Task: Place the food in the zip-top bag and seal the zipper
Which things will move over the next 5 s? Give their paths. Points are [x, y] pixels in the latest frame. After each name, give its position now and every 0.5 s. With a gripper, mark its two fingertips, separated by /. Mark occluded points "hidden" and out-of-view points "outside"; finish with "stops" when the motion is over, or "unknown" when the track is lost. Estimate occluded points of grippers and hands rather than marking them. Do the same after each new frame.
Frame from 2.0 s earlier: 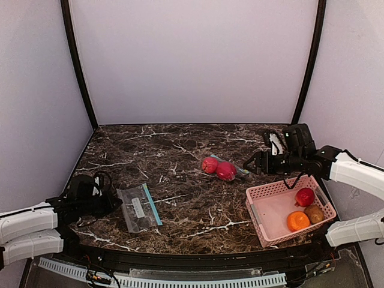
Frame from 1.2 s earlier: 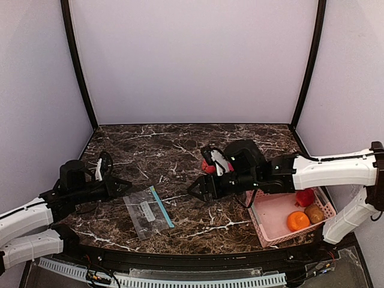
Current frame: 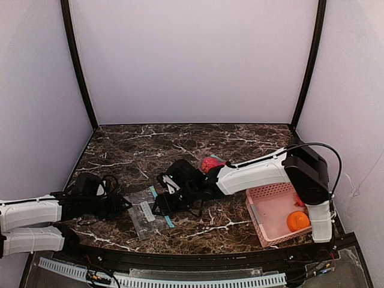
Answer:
clear zip-top bag with blue zipper: [148, 212] [147, 209] [145, 207] [144, 205] [154, 190] [165, 176] [174, 179] [179, 181] [192, 201] [190, 215] [188, 223]
left gripper: [131, 204]/[131, 207] [132, 202]/[132, 205] [133, 201]/[133, 203] [134, 199]/[134, 202] [144, 184]/[144, 187] [154, 170]/[154, 173] [162, 173]/[162, 176] [159, 169]/[159, 172] [161, 165]/[161, 168] [180, 181]/[179, 184] [190, 190]/[189, 193]
right gripper: [154, 207]/[154, 213] [155, 205]/[156, 211] [157, 204]/[158, 208] [159, 202]/[160, 206] [170, 187]/[170, 190] [180, 172]/[180, 174] [187, 163]/[187, 166] [193, 168]/[193, 171] [200, 189]/[200, 192] [195, 203]/[196, 206] [193, 209]/[194, 213]

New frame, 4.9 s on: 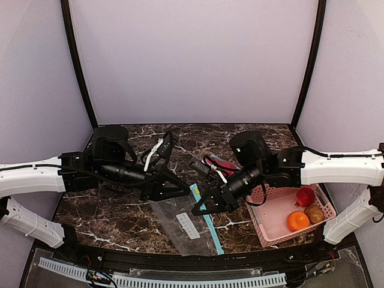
clear zip-top bag with blue zipper: [188, 223] [187, 221] [186, 218] [187, 218] [187, 217] [190, 218] [190, 216] [188, 212] [184, 207] [180, 204] [178, 202]
left gripper: [190, 190]/[189, 193] [191, 191]/[191, 194] [193, 193]/[193, 196] [193, 192]/[193, 195] [194, 191]/[193, 194] [194, 189]/[193, 192] [192, 185]/[192, 188] [187, 180]/[187, 183] [180, 174]/[179, 177] [173, 171]/[173, 173] [170, 168]/[169, 171]
right gripper: [192, 211]/[193, 214] [197, 205]/[197, 212] [201, 199]/[200, 210] [199, 197]/[199, 205] [197, 195]/[198, 199] [196, 194]/[197, 198] [197, 195]/[198, 198] [197, 196]/[198, 199] [196, 197]/[197, 200] stops

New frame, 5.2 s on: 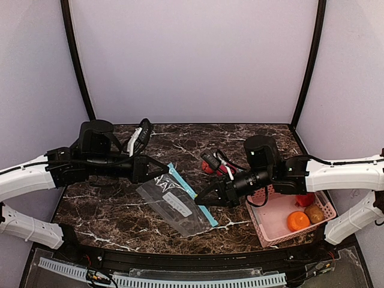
clear zip-top bag with blue zipper: [178, 202] [172, 201] [169, 200] [166, 201] [158, 195] [166, 214] [167, 214] [167, 214] [166, 214] [165, 213] [163, 210]
left gripper: [169, 168]/[168, 171] [163, 167]/[162, 169] [160, 166]/[159, 168] [157, 165]/[157, 168] [162, 170]/[161, 173] [168, 185]/[168, 188] [169, 186]/[169, 189] [170, 186]/[169, 189] [169, 185]/[168, 188] [168, 184]/[167, 187] [167, 182]/[166, 185]
right gripper: [195, 200]/[196, 203] [196, 205]/[197, 208] [199, 210]/[200, 213] [202, 215]/[203, 218] [210, 208]/[208, 216] [201, 184]/[195, 195] [195, 192]/[191, 203] [190, 199]/[186, 209] [187, 203]/[187, 213] [183, 206]/[186, 215] [179, 203]/[180, 211]

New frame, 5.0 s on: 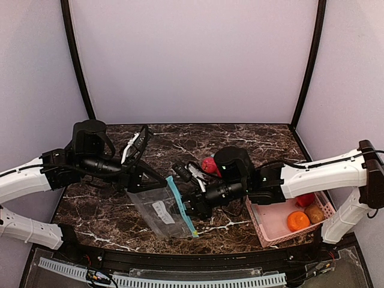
clear zip-top bag with blue zipper: [163, 210] [191, 195] [194, 189] [196, 191] [198, 192] [195, 191] [193, 189] [187, 187] [182, 188] [180, 191] [179, 192]
left gripper: [167, 182]/[166, 185] [156, 164]/[155, 167] [179, 170]/[179, 173] [192, 171]/[192, 174] [198, 175]/[198, 178] [194, 178]/[194, 181] [187, 181]/[187, 184] [176, 179]/[176, 182] [180, 179]/[180, 182] [177, 184]/[177, 186] [172, 184]/[171, 186]
right gripper: [178, 203]/[179, 211] [197, 193]/[198, 197] [200, 183]/[202, 192] [199, 183]/[201, 192] [199, 184]/[200, 191] [196, 186]/[197, 191] [196, 185]/[197, 190] [200, 179]/[201, 186] [192, 184]/[192, 191] [187, 183]/[187, 191] [193, 181]/[194, 187]

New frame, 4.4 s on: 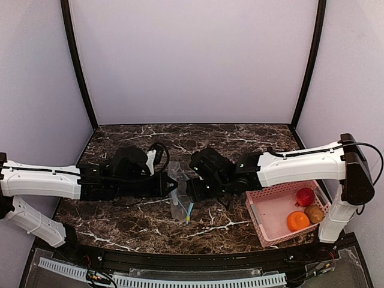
clear zip-top bag with blue zipper: [181, 191] [179, 192] [177, 192] [175, 191] [172, 189] [170, 186] [169, 190] [172, 199] [176, 199] stops
red pomegranate: [305, 197] [305, 197] [305, 197] [305, 197] [304, 196] [304, 196] [302, 193] [288, 186] [257, 173] [228, 168] [203, 179]
left gripper: [178, 184]/[178, 186] [173, 184]/[172, 186] [167, 184]/[167, 187] [164, 183]/[164, 185] [164, 180]/[163, 183] [164, 178]/[164, 180] [167, 181]/[166, 183] [173, 189]/[172, 191] [180, 189]/[179, 191] stops
right gripper: [187, 183]/[187, 191] [192, 181]/[193, 187] [198, 179]/[200, 183] [246, 182]/[257, 192] [285, 186]/[304, 200] [292, 188]/[309, 201] [296, 189]/[309, 200] [285, 182]/[292, 191] [257, 170]/[258, 177] [230, 166]/[228, 171] [204, 178]/[202, 183]

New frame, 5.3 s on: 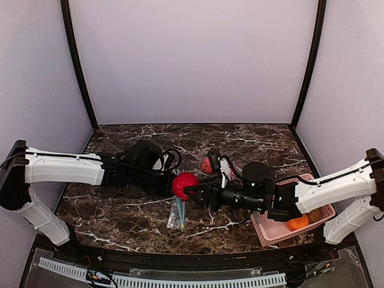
clear zip-top bag with blue zipper: [178, 201] [177, 198] [172, 198] [170, 196] [173, 193] [176, 195] [182, 198] stops
red pomegranate: [185, 185] [190, 194] [191, 196] [191, 197] [191, 199] [199, 193] [254, 184] [265, 205] [263, 209] stops
left gripper: [182, 187]/[181, 190] [182, 184]/[181, 187] [183, 186]/[183, 188] [187, 187]/[187, 190] [192, 188]/[191, 190] [188, 186]/[187, 189] [179, 188]/[179, 190] [178, 188]/[178, 191] [180, 188]/[179, 190] [179, 186]/[179, 189] [179, 184]/[178, 187]
right gripper: [187, 185]/[185, 191] [190, 193]/[188, 199] [191, 194]/[188, 201] [191, 195]/[188, 202] [193, 196]/[190, 204] [200, 191]/[197, 198] [252, 180]/[251, 190] [261, 195]/[264, 205] [226, 187]/[228, 195] [197, 185]/[199, 194] [179, 187]/[182, 197]

